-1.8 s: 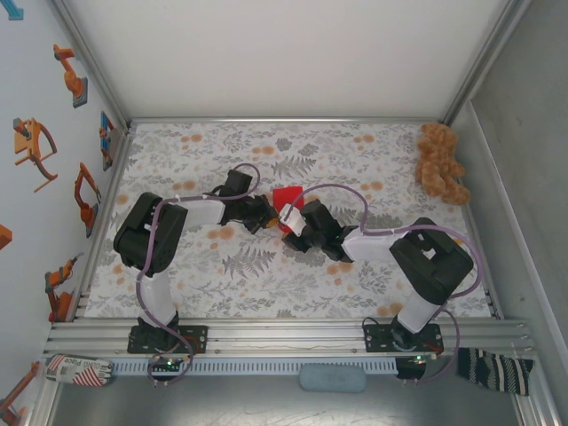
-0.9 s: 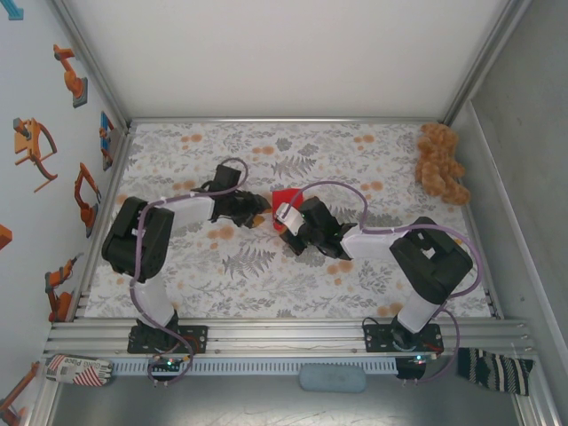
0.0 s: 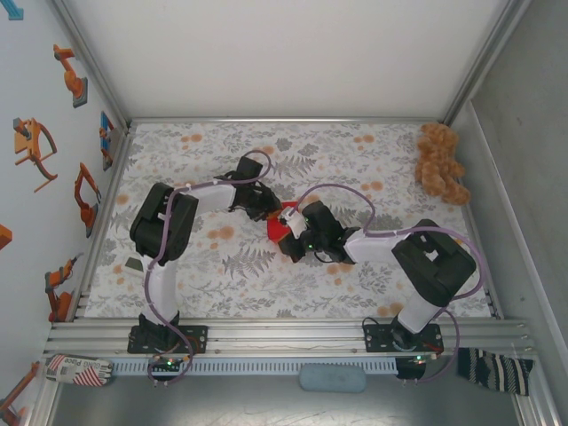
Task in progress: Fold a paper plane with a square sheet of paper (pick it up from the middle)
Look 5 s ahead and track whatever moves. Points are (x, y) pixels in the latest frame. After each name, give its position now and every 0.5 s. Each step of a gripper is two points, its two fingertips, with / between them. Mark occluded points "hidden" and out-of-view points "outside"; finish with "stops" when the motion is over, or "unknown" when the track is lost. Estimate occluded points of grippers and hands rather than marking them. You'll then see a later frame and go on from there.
robot's left gripper: (278, 214)/(282, 211) (279, 214)/(282, 212) (279, 214)/(282, 212) (277, 209)/(282, 206) (280, 215)/(285, 213) (280, 217)/(284, 216) (280, 217)/(284, 216) (280, 217)/(284, 216) (280, 215)/(284, 213) (271, 215)/(276, 212) (285, 225)/(288, 223)
robot's right gripper: (277, 243)/(278, 243) (287, 236)/(287, 236) (291, 234)/(292, 234) stops

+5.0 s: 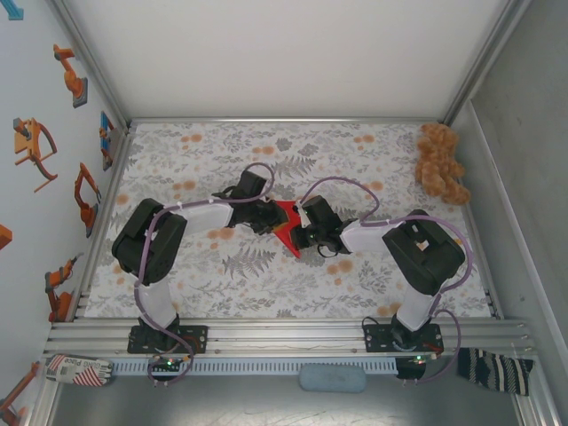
robot's left gripper: (285, 225)/(288, 223) (285, 230)/(288, 228) (282, 234)/(286, 232) (282, 235)/(286, 233) (279, 219)/(283, 217) (279, 214)/(283, 212) (279, 215)/(282, 213) (279, 215)/(282, 213) (278, 213)/(283, 212) (285, 215)/(289, 213) (288, 230)/(290, 229)

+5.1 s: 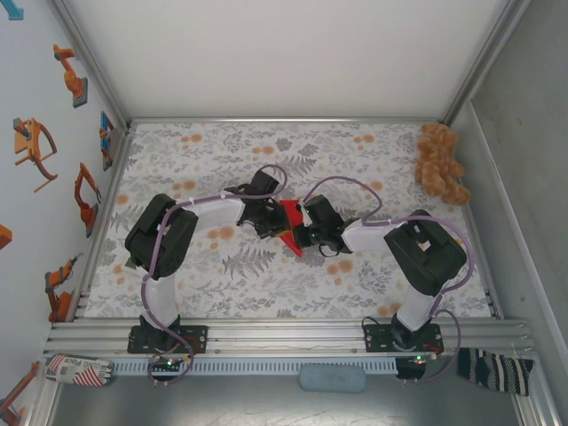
robot's right gripper: (295, 234)/(295, 234) (295, 234)/(295, 234) (295, 233)/(295, 233) (295, 233)/(298, 233) (310, 220)/(314, 220) (295, 229)/(295, 229) (289, 230)/(289, 230) (290, 235)/(290, 235) (289, 236)/(290, 236) (293, 243)/(293, 243) (296, 248)/(297, 248)

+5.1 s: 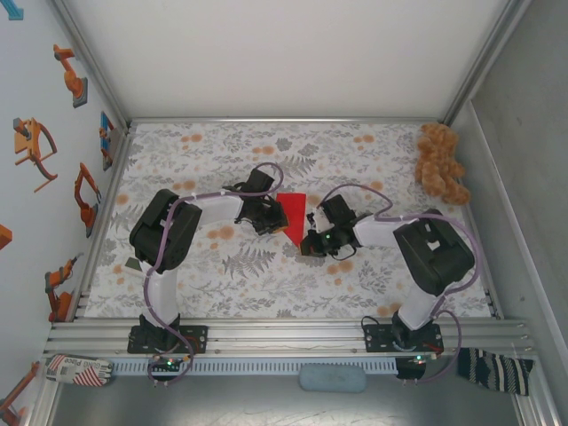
robot's left gripper: (285, 228)/(287, 227) (285, 228)/(287, 227) (285, 227)/(287, 226) (287, 227)/(289, 227) (285, 227)/(286, 227) (270, 216)/(273, 215) (248, 198)/(256, 194) (245, 213)/(258, 204) (267, 222)/(276, 215) (276, 219)/(282, 215) (281, 219)/(285, 216)
robot's right gripper: (300, 253)/(300, 253) (300, 239)/(300, 239) (293, 239)/(293, 239) (294, 239)/(294, 239) (294, 240)/(294, 240) (293, 238)/(293, 238) (293, 228)/(293, 228) (294, 219)/(298, 221) (296, 219)/(299, 221) (297, 221)/(300, 222) (299, 224)/(299, 224)

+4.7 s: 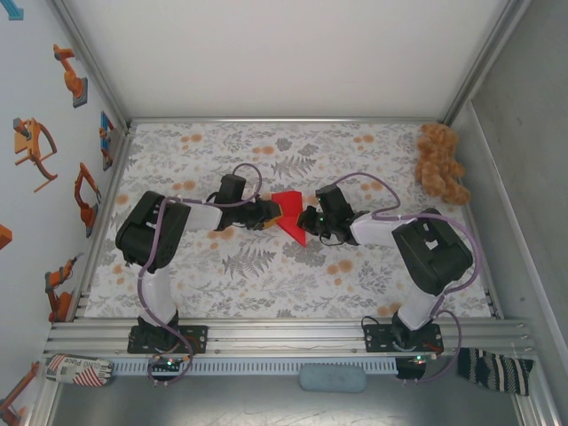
red folded paper: (288, 215) (290, 215) (285, 211) (273, 205) (267, 207) (265, 209) (263, 212) stops
robot's left gripper: (279, 220)/(284, 216) (281, 218)/(285, 215) (281, 214)/(282, 214) (263, 203)/(264, 203) (262, 210)/(263, 209) (262, 208)/(263, 207) (261, 209)/(263, 207) (245, 201)/(253, 193) (240, 214)/(248, 206) (258, 220)/(266, 213) (262, 221)/(270, 214)
robot's right gripper: (298, 222)/(299, 222) (298, 221)/(298, 221) (303, 220)/(305, 221) (292, 213)/(306, 210) (272, 227)/(281, 220) (272, 226)/(280, 220) (275, 226)/(279, 223) (277, 228)/(277, 228) (277, 228)/(277, 228) stops

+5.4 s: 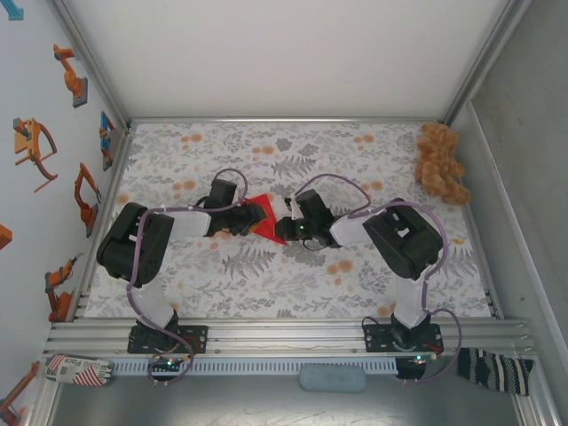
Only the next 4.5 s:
robot's left gripper: (259, 224)/(267, 218) (257, 222)/(265, 217) (267, 208)/(270, 206) (269, 211)/(271, 210) stops

